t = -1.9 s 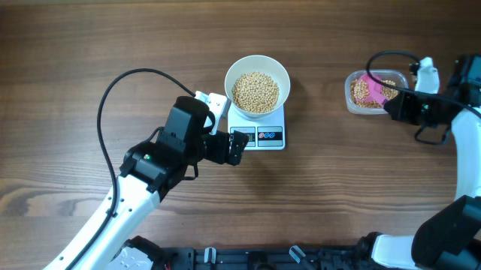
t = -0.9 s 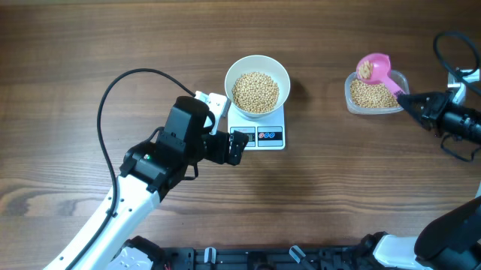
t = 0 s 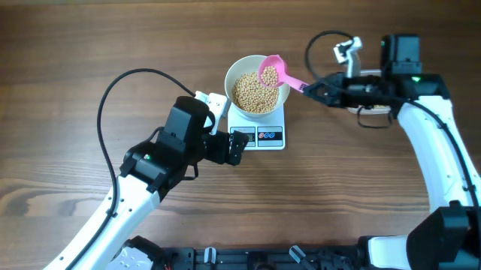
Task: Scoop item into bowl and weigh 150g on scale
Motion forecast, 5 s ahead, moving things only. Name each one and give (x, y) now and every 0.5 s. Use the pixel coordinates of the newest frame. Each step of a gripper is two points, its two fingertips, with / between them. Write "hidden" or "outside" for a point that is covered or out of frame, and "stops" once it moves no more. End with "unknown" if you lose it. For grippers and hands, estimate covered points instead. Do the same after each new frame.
pink scoop: (278, 74) (271, 73) (260, 67) (277, 57) (294, 48) (366, 46) (398, 70) (395, 84) (388, 89) (381, 91) (371, 91)
robot's right gripper: (306, 91)/(307, 91) (291, 89)/(292, 89) (282, 84)/(283, 84) (285, 80)/(285, 80) (296, 76)/(296, 76) (390, 74)/(390, 74) (418, 95)/(419, 95) (402, 99)/(402, 99) (401, 102)/(401, 102) (391, 110)/(392, 110) (377, 111)/(378, 111)

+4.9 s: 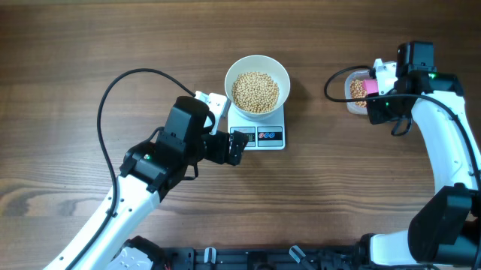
pink scoop: (372, 91) (367, 93) (369, 92) (380, 91) (388, 83) (377, 62) (310, 59) (277, 68) (270, 66) (270, 61) (277, 62)
robot's right gripper: (378, 111)/(378, 111) (374, 109)/(374, 109) (381, 109)/(381, 109) (400, 110)/(400, 110) (405, 105)/(405, 106) (396, 91)/(396, 91) (335, 83)/(335, 83) (301, 86)/(302, 86) (294, 80)/(294, 80) (295, 79)/(295, 79) (302, 83)/(303, 83)

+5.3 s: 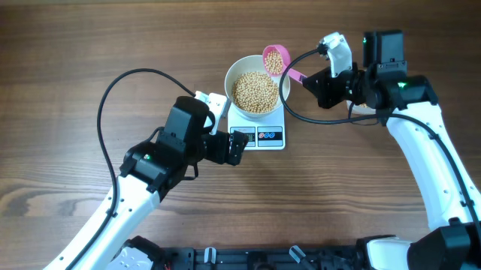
pink scoop: (280, 63) (271, 67) (266, 65) (267, 64) (270, 62) (273, 62) (273, 62) (275, 64) (275, 64) (297, 48) (340, 45)
robot's right gripper: (306, 82)/(306, 82) (298, 85)/(298, 85) (294, 81)/(294, 81) (294, 81)/(294, 81) (298, 80)/(298, 79) (299, 79)/(300, 79) (299, 79)/(300, 79) (299, 82)/(299, 82) (298, 82)/(299, 82) (308, 71)/(309, 71) (365, 58)/(365, 58)

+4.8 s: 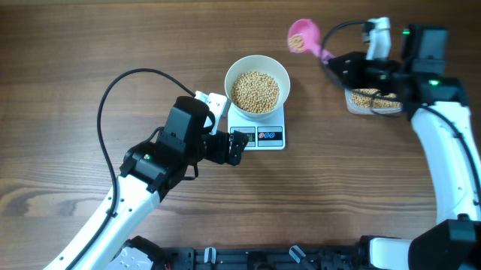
pink scoop: (308, 40) (376, 52) (394, 70) (394, 84) hidden (373, 34) (300, 26) (259, 54) (261, 67) (266, 76) (265, 84)
robot's right gripper: (335, 62)/(335, 62) (399, 69)/(399, 69) (415, 98)/(415, 99) (400, 99)/(400, 99) (400, 96)/(401, 96) (383, 63)/(383, 63) (315, 54)/(315, 54) (286, 72)/(286, 71) (286, 84)/(286, 84) (289, 89)/(289, 89) (288, 99)/(288, 98)

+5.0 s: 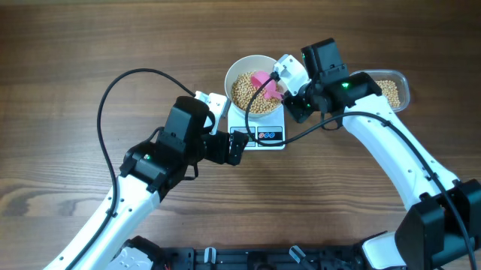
pink scoop: (265, 85) (268, 75) (272, 66) (265, 54) (263, 48) (262, 51) (264, 59) (264, 68) (261, 73) stops
robot's right gripper: (287, 99)/(288, 99) (282, 95)/(282, 95) (294, 81)/(294, 81) (292, 72)/(293, 72) (291, 68)/(291, 68) (291, 74)/(292, 74) (295, 78)/(295, 78) (292, 84)/(292, 84) (288, 87)/(288, 87) stops

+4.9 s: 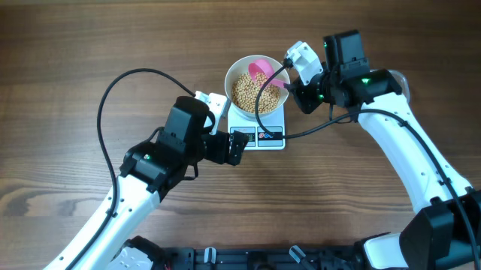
robot's right gripper: (291, 88)/(291, 88) (288, 91)/(288, 91) (288, 92)/(288, 92) (284, 92)/(284, 92) (283, 92)/(284, 92) (283, 92)/(283, 92) (288, 89)/(289, 89) (288, 90)/(288, 90) (281, 95)/(281, 95) (283, 92)/(283, 92) (295, 86)/(295, 86)

